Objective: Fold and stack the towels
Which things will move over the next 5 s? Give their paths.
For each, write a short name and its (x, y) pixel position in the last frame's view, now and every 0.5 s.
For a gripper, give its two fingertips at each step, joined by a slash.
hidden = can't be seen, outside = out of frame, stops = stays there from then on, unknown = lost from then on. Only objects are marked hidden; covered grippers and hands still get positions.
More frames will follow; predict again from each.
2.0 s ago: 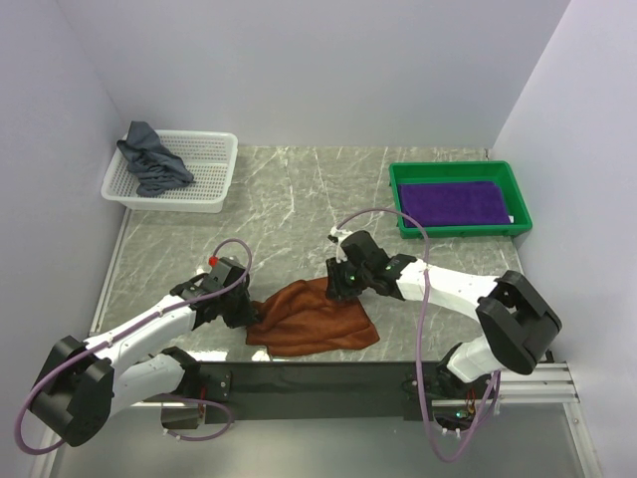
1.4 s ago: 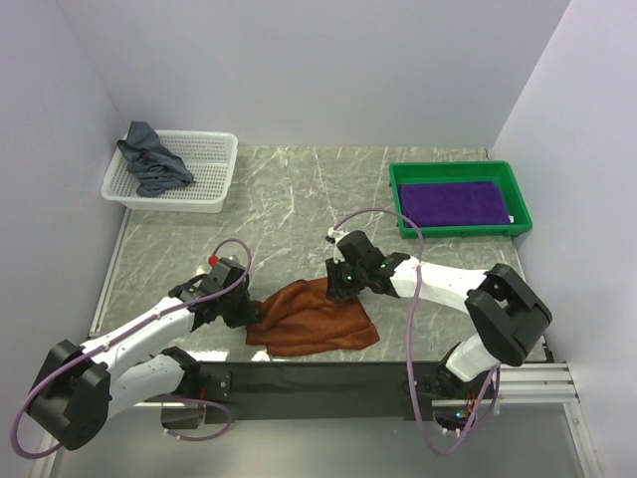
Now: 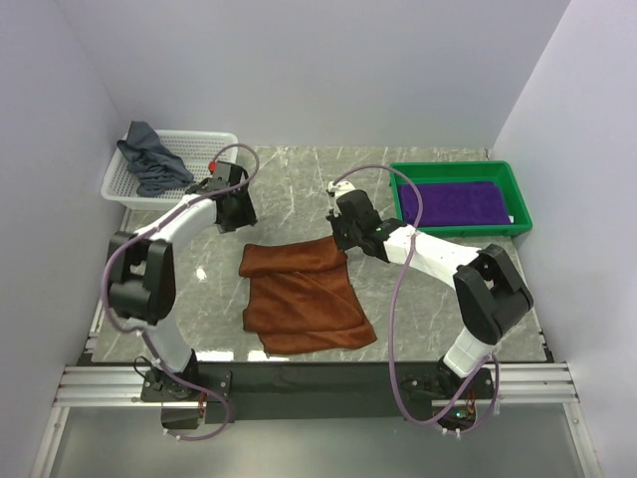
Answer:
brown towel: (304, 299) (304, 299) (304, 300) (304, 291) (304, 277) (304, 262) (304, 223) (305, 201) (306, 192) (308, 185) (310, 188)
robot's left gripper: (236, 229)/(253, 224) (234, 247)/(252, 246) (241, 249)/(254, 249) (244, 251)/(255, 251) (253, 249)/(253, 249) (245, 180)/(245, 180) (244, 112)/(244, 112) (242, 97)/(242, 97) (212, 54)/(212, 54) (186, 80)/(186, 80) (189, 71)/(189, 71)
robot's right gripper: (337, 237)/(337, 237) (332, 241)/(332, 241) (332, 245)/(332, 245) (333, 245)/(333, 245) (334, 244)/(334, 244) (355, 168)/(355, 168) (364, 118)/(364, 118) (366, 99)/(366, 99) (416, 69)/(416, 69) (435, 103)/(435, 103) (435, 83)/(435, 83)

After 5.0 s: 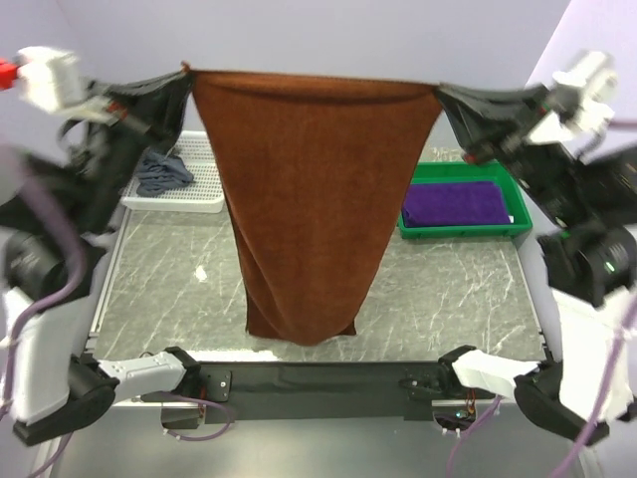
brown towel: (311, 189) (311, 216) (319, 195) (317, 205) (316, 215) (317, 224) stops
robot's left gripper: (192, 68)/(192, 68) (248, 91)/(248, 91) (255, 112)/(255, 112) (257, 131)/(257, 131) (263, 148)/(263, 148) (268, 173)/(277, 171) (253, 207)/(278, 195) (257, 253)/(278, 240) (265, 255)/(282, 244) (270, 256)/(279, 250) (254, 267)/(257, 264)
robot's right gripper: (432, 79)/(432, 79) (367, 83)/(367, 83) (366, 90)/(366, 90) (362, 127)/(362, 127) (362, 142)/(362, 142) (364, 172)/(367, 172) (359, 193)/(375, 192) (304, 248)/(314, 244) (297, 255)/(307, 252) (296, 256)/(305, 253) (305, 262)/(315, 259)

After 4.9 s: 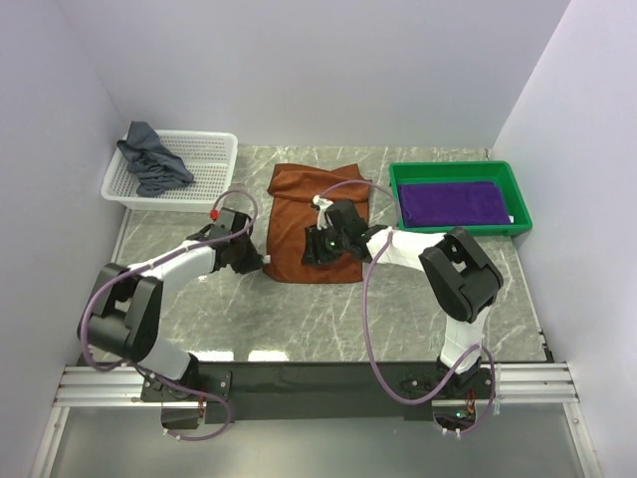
brown towel: (317, 225) (317, 225) (317, 225) (317, 225) (314, 237) (314, 255) (315, 267) stops
robot's left gripper: (259, 266)/(263, 264) (254, 265)/(260, 262) (271, 264)/(273, 263) (267, 272)/(268, 272) (262, 290)/(264, 289) (255, 322)/(263, 316) (234, 256)/(261, 240) (242, 208)/(267, 200) (243, 215)/(269, 208) stops
robot's right gripper: (302, 262)/(312, 259) (337, 252)/(346, 251) (351, 263)/(356, 263) (355, 271)/(357, 272) (358, 285)/(361, 286) (364, 312)/(369, 314) (376, 241)/(387, 243) (362, 210)/(371, 212) (359, 209)/(370, 212) (358, 210)/(359, 210) (358, 207)/(358, 207)

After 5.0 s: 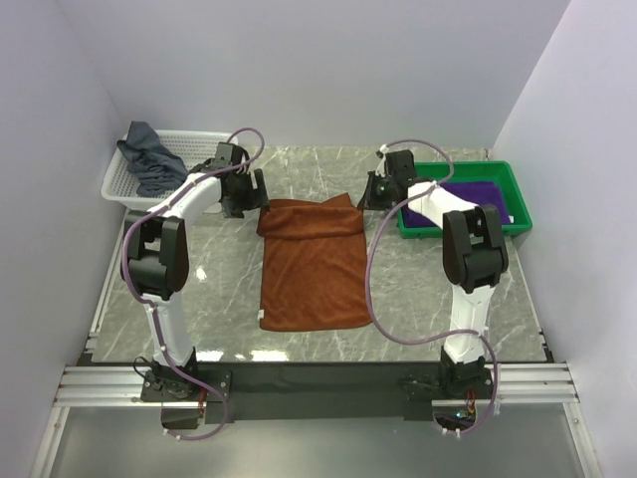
robot's left gripper: (245, 216)/(270, 209) (252, 222)/(271, 216) (261, 223)/(277, 217) (270, 218)/(282, 212) (273, 211)/(285, 204) (273, 214)/(284, 206) (278, 206)/(284, 202) (279, 205)/(284, 202) (279, 204)/(285, 200) (281, 207)/(281, 207) (271, 228)/(272, 228)
robot's right gripper: (358, 207)/(358, 207) (337, 229)/(337, 229) (330, 244)/(330, 244) (329, 245)/(329, 245) (328, 245)/(328, 245) (329, 247)/(329, 247) (329, 246)/(329, 246) (329, 246)/(329, 246) (329, 247)/(329, 247) (331, 245)/(331, 245) (341, 231)/(341, 231)

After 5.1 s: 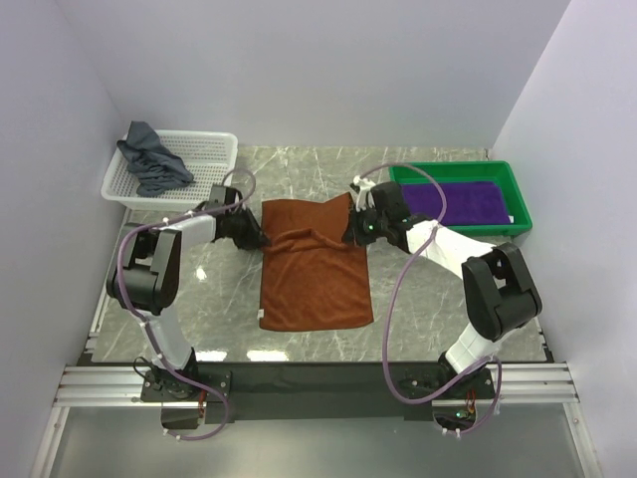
brown towel: (315, 267) (315, 268) (315, 268) (315, 268) (314, 252) (314, 232) (314, 228) (314, 230) (314, 242) (314, 258) (315, 271)
robot's left gripper: (268, 245)/(271, 243) (263, 247)/(275, 239) (264, 236)/(273, 231) (267, 234)/(267, 234) (260, 183)/(260, 183) (251, 123)/(251, 123) (251, 111)/(251, 111) (252, 116)/(252, 116) (253, 132)/(253, 132) (248, 171)/(248, 171) (248, 224)/(248, 224)
robot's right gripper: (343, 239)/(343, 239) (346, 249)/(346, 249) (345, 248)/(345, 248) (344, 248)/(344, 248) (356, 186)/(356, 186) (364, 128)/(364, 128) (364, 114)/(364, 114) (364, 116)/(364, 116) (369, 127)/(369, 127) (374, 171)/(374, 171) (377, 220)/(377, 220)

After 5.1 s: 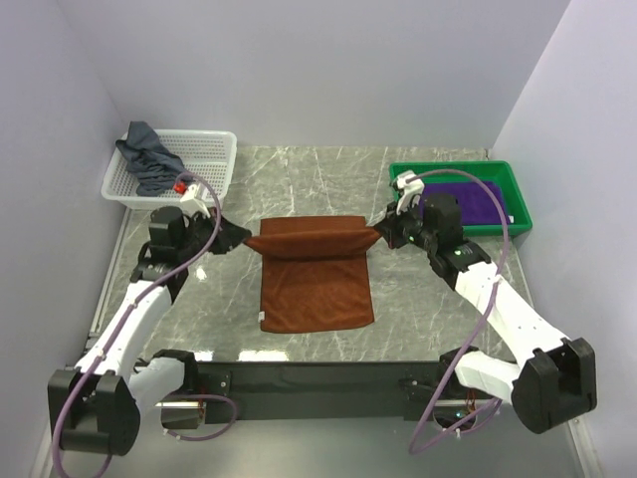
robot's left gripper: (248, 231)/(248, 231) (253, 274)/(253, 274) (257, 296)/(257, 296) (257, 299)/(258, 298) (253, 301)/(262, 295) (227, 258)/(254, 248) (199, 249)/(232, 240) stops
robot's right gripper: (377, 225)/(377, 225) (376, 262)/(376, 262) (373, 288)/(373, 288) (373, 290)/(373, 290) (369, 291)/(379, 293) (334, 278)/(357, 267) (307, 301)/(323, 282) (301, 332)/(312, 309) (304, 329)/(317, 304) (295, 315)/(308, 291) (294, 321)/(304, 298)

